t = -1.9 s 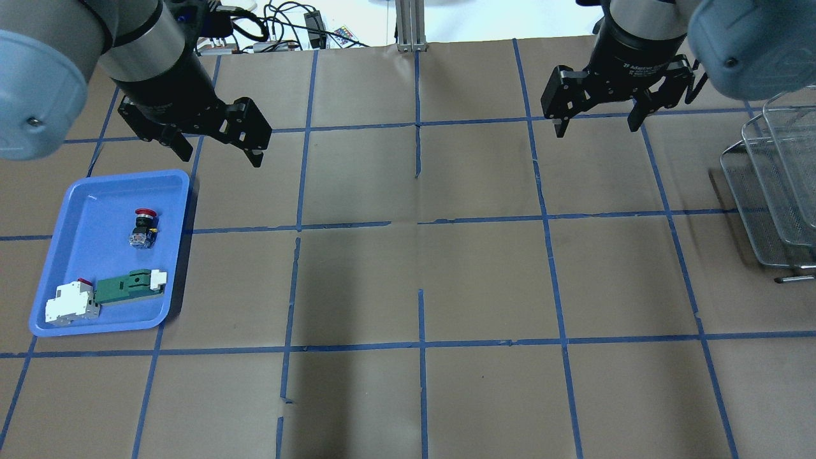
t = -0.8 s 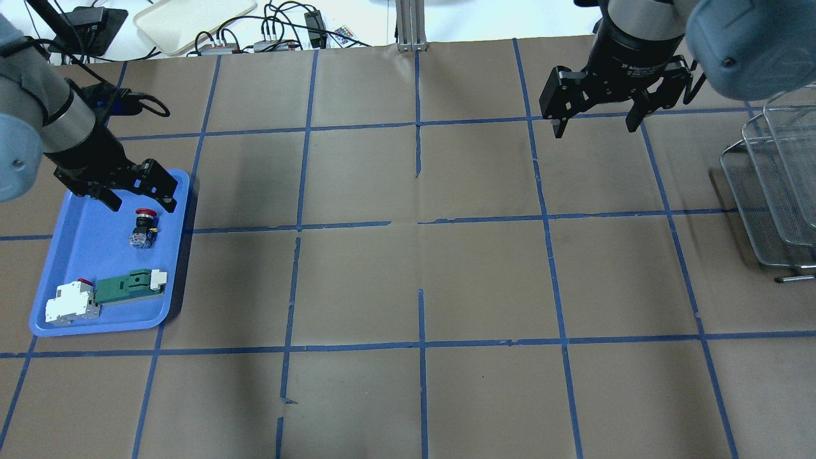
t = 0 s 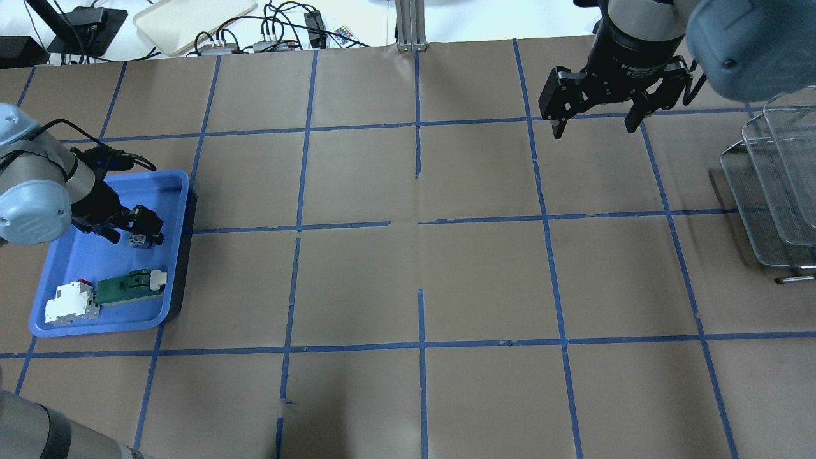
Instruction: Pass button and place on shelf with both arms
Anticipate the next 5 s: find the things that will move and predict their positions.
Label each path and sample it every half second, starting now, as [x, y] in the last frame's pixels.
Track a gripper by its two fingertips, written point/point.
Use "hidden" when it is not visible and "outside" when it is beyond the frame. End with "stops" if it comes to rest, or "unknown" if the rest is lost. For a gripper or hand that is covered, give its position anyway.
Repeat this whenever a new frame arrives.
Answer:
red-capped push button: [143, 228] [143, 227] [147, 221] [171, 184] [277, 165] [386, 150] [464, 126] [517, 114] [545, 106] [551, 99] [551, 97]
robot's left gripper: [120, 239]/[160, 240] [128, 242]/[166, 242] [138, 234]/[155, 237] [159, 195]/[172, 205] [266, 171]/[272, 186] [385, 161]/[388, 179] [458, 132]/[461, 154] [507, 120]/[510, 144] [532, 115]/[536, 141] [536, 105]/[541, 131] [536, 106]/[541, 132]
robot's right gripper: [559, 133]/[626, 127] [559, 133]/[626, 128] [559, 133]/[626, 128] [564, 134]/[630, 124] [601, 128]/[659, 106] [641, 119]/[681, 90] [643, 127]/[656, 83] [626, 132]/[618, 71] [608, 133]/[595, 71] [582, 127]/[574, 65] [573, 127]/[565, 66]

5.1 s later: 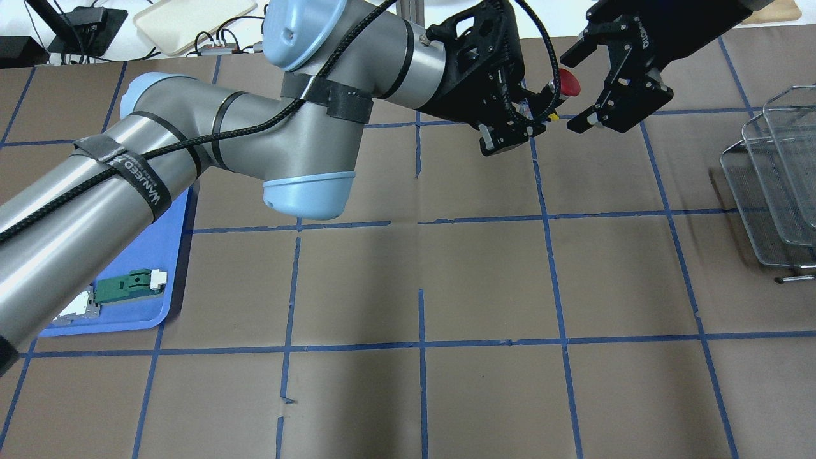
red-capped push button: [551, 97] [548, 102] [548, 103] [548, 103] [548, 103] [549, 103] [610, 108] [752, 108] hidden hidden hidden
robot's left gripper: [536, 106]/[541, 132] [534, 110]/[539, 136] [534, 111]/[539, 136] [534, 112]/[539, 137] [534, 110]/[540, 137] [518, 88]/[532, 146] [461, 95]/[479, 149] [378, 115]/[402, 159] [278, 120]/[309, 160] [200, 132]/[250, 157] [185, 149]/[247, 148]
robot's right gripper: [571, 127]/[564, 67] [561, 120]/[556, 62] [557, 126]/[553, 69] [558, 127]/[554, 77] [553, 115]/[551, 89] [554, 115]/[551, 89] [611, 112]/[610, 88] [779, 113]/[784, 92] outside outside outside

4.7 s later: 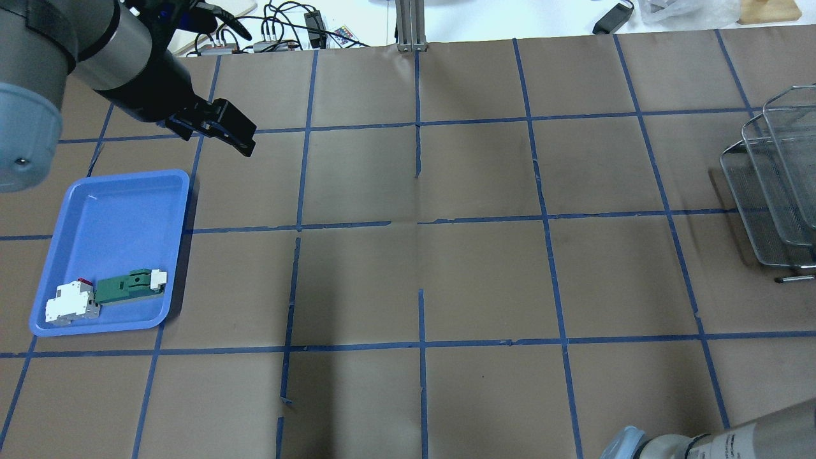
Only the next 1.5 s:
robot's left gripper: [194, 137]/[250, 150] [177, 164]/[241, 158] [173, 183]/[239, 175] [169, 175]/[235, 171]
robot's right gripper: outside outside [689, 121]/[746, 91] [575, 142]/[647, 134]

